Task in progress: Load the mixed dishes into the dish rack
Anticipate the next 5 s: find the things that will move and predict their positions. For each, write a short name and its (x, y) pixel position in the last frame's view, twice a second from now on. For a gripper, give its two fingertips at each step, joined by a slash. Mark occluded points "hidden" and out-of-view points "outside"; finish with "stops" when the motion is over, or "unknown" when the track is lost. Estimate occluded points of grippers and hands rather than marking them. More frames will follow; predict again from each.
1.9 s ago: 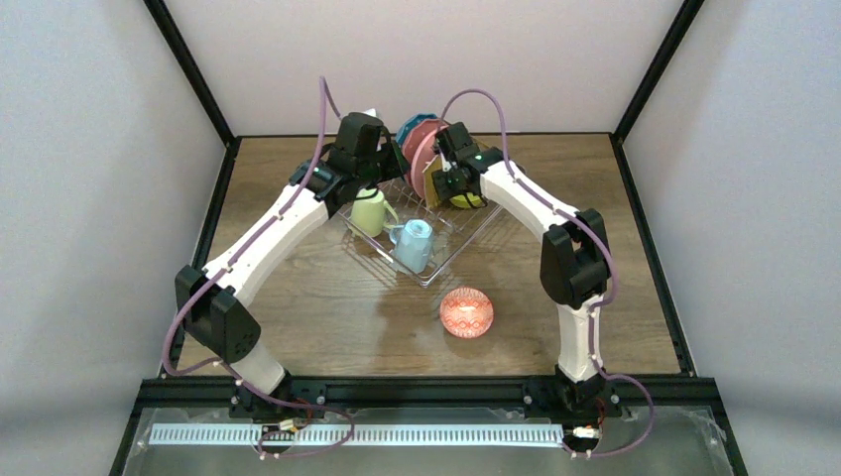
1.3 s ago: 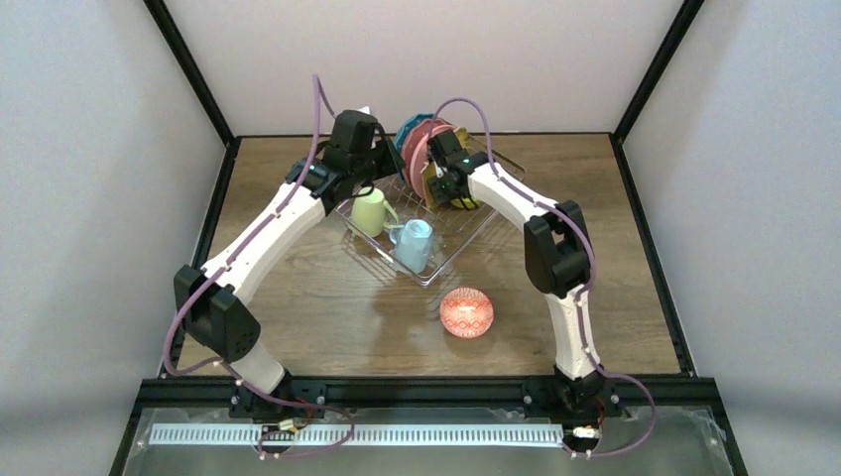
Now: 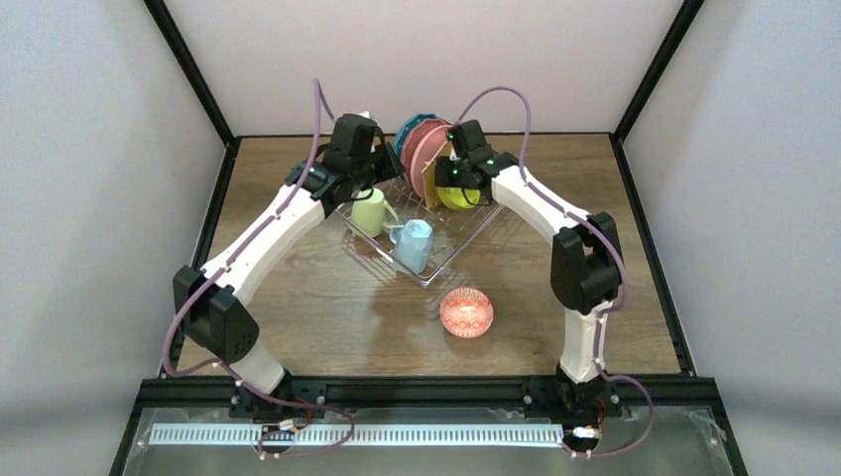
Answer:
lime green bowl: (459, 193) (459, 196) (451, 195) (453, 196) (455, 196) (455, 197) (456, 199) (458, 201) (462, 204) (466, 209) (468, 210)
left gripper: (401, 166)/(403, 172) (407, 162)/(410, 168) (413, 155)/(415, 162) (415, 156)/(418, 163) (417, 155)/(419, 162) (419, 156)/(421, 162) (424, 158)/(427, 164) (429, 160)/(432, 167) (433, 161)/(436, 168) (434, 161)/(437, 167) (426, 184)/(428, 191)
right gripper: (439, 185)/(438, 179) (451, 184)/(449, 178) (455, 183)/(449, 176) (459, 183)/(453, 176) (460, 183)/(456, 176) (460, 185)/(456, 179) (463, 191)/(459, 185) (468, 198)/(464, 193) (473, 201)/(470, 196) (477, 197)/(474, 192) (477, 212)/(475, 207)

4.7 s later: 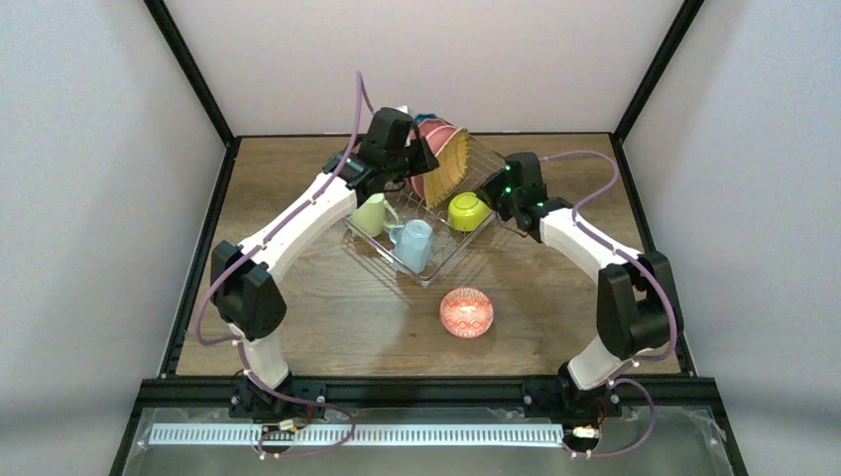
red and blue patterned bowl: (467, 313) (467, 313) (467, 313) (467, 313) (467, 313) (463, 310) (464, 300) (459, 277) (453, 267) stops
left gripper: (435, 160)/(438, 167) (419, 200)/(421, 207) (404, 240)/(404, 247) (398, 270)/(398, 276) (408, 283)/(408, 289) (411, 287)/(411, 294) (413, 282)/(413, 289) (425, 270)/(425, 277) (437, 264)/(437, 270) (438, 259)/(438, 266) (434, 253)/(435, 259)
right gripper: (478, 196)/(476, 191) (477, 223)/(475, 218) (475, 251)/(474, 245) (477, 278)/(477, 273) (482, 306)/(487, 303) (477, 311)/(483, 308) (477, 302)/(483, 300) (475, 285)/(479, 281) (470, 276)/(474, 272) (468, 274)/(472, 270) (467, 269)/(470, 265)

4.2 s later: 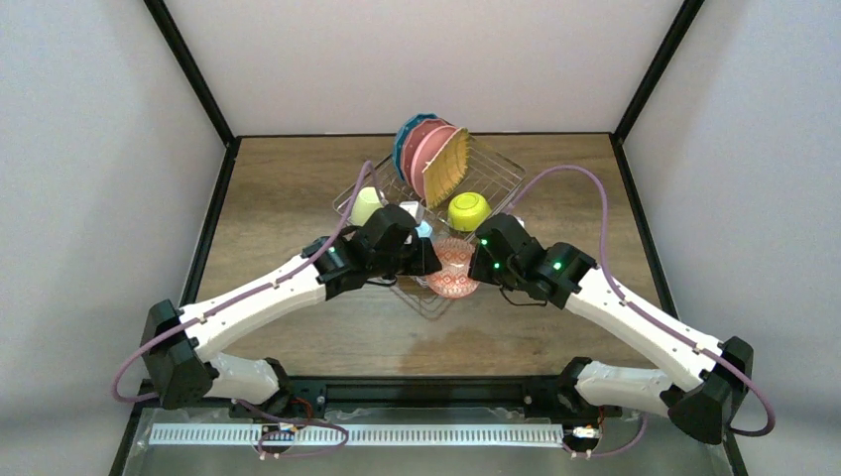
red and blue patterned bowl: (452, 267) (452, 263) (452, 260) (452, 257) (453, 253) (453, 250) (453, 246) (453, 243) (453, 239) (453, 236) (453, 232)
left gripper: (440, 263)/(440, 270) (437, 257)/(437, 263) (433, 250)/(434, 256) (429, 244)/(430, 250) (426, 238)/(427, 243) (422, 231)/(424, 237) (419, 225)/(420, 230) (415, 218)/(417, 224) (411, 212)/(414, 217) (408, 206)/(410, 210) (404, 199)/(407, 204)
right gripper: (469, 276)/(473, 272) (468, 272)/(471, 268) (466, 267)/(469, 263) (464, 263)/(467, 259) (463, 259)/(465, 255) (461, 254)/(463, 250) (460, 250)/(461, 246) (458, 246)/(459, 241) (456, 241)/(457, 237) (455, 237)/(456, 233) (453, 233)/(454, 228)

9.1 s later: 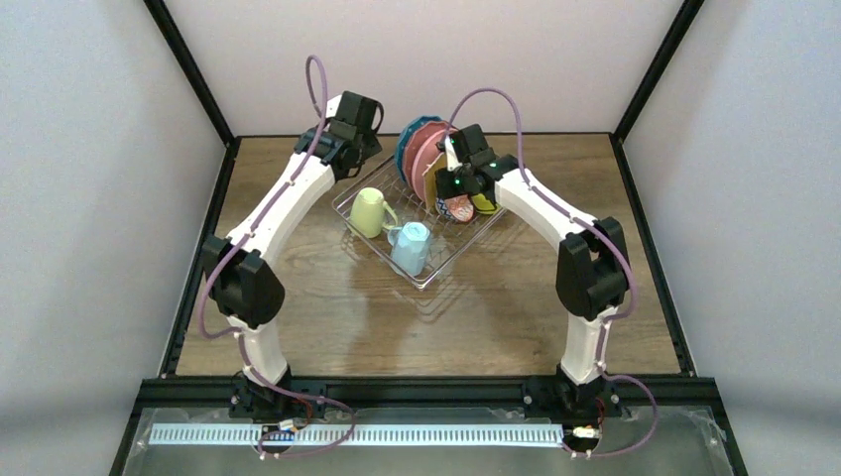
red and blue patterned bowl: (455, 204) (455, 204) (456, 201) (460, 198) (465, 195) (469, 192) (471, 179) (472, 169) (472, 167) (474, 172) (476, 178)
right gripper: (440, 197)/(438, 192) (439, 197)/(437, 192) (440, 197)/(438, 192) (450, 194)/(447, 189) (463, 189)/(460, 183) (477, 184)/(473, 178) (480, 171)/(474, 165) (480, 161)/(475, 154) (481, 159)/(476, 152) (483, 163)/(477, 157) (484, 167)/(479, 162)

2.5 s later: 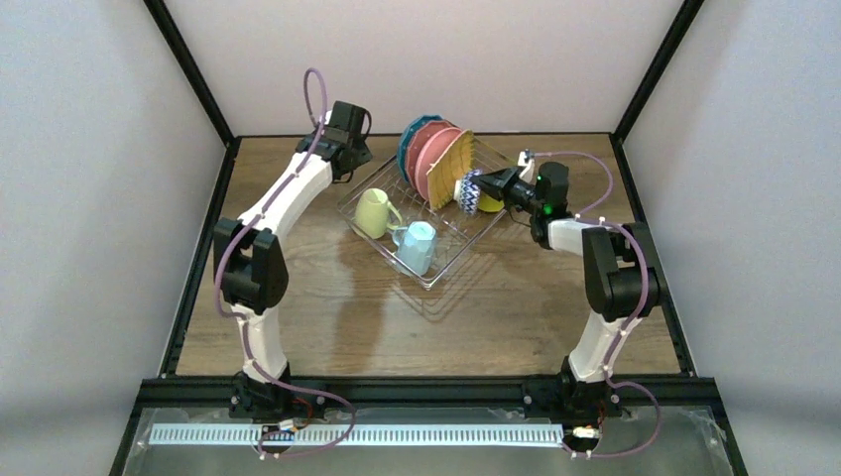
lime green bowl: (490, 196) (490, 196) (492, 194) (495, 194) (497, 195) (499, 196) (502, 198) (505, 201) stops
red and blue patterned bowl: (469, 192) (471, 179) (472, 169) (472, 167) (474, 172) (476, 178) (479, 183) (484, 186) (488, 188) (491, 190) (494, 193)
left gripper: (365, 155)/(371, 158) (367, 156)/(372, 159) (370, 156)/(375, 159) (373, 154)/(379, 156) (375, 152)/(380, 155) (376, 151)/(382, 153) (378, 152)/(383, 154) (380, 156)/(385, 158) (382, 159)/(387, 162) (386, 159)/(391, 162) (389, 160)/(395, 163)
right gripper: (477, 184)/(473, 178) (480, 171)/(474, 165) (480, 161)/(475, 154) (481, 159)/(476, 152) (483, 163)/(477, 157) (484, 167)/(479, 162) (488, 171)/(482, 166) (494, 175)/(490, 170) (500, 179)/(496, 174) (506, 179)/(502, 173) (512, 179)/(508, 174)

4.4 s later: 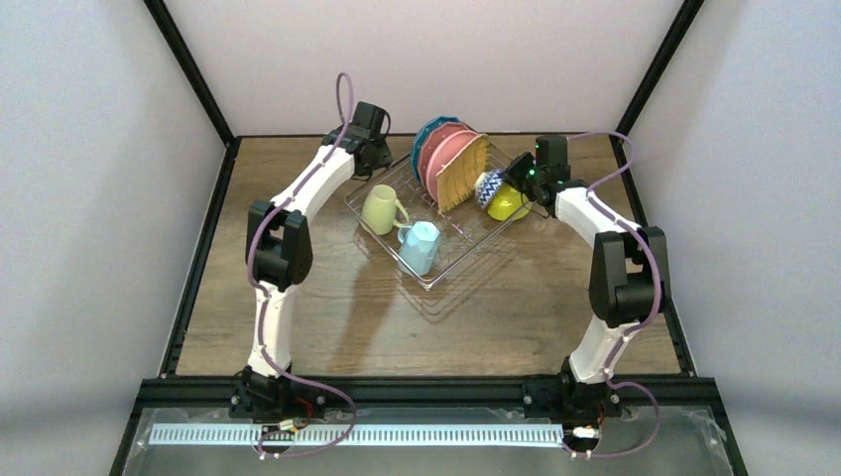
left gripper: (385, 159)/(390, 162) (389, 160)/(394, 163) (391, 160)/(396, 163) (392, 160)/(397, 162) (392, 166)/(397, 169) (386, 169)/(391, 171) (378, 164)/(382, 167) (374, 178)/(376, 182) (370, 193)/(369, 198) (368, 204)/(367, 209) (370, 213)/(363, 225)
right gripper: (505, 179)/(501, 174) (511, 178)/(507, 172) (515, 184)/(512, 179) (521, 186)/(518, 181) (525, 191)/(522, 186) (528, 187)/(525, 182) (528, 169)/(525, 164) (520, 167)/(518, 162) (512, 165)/(510, 160) stops

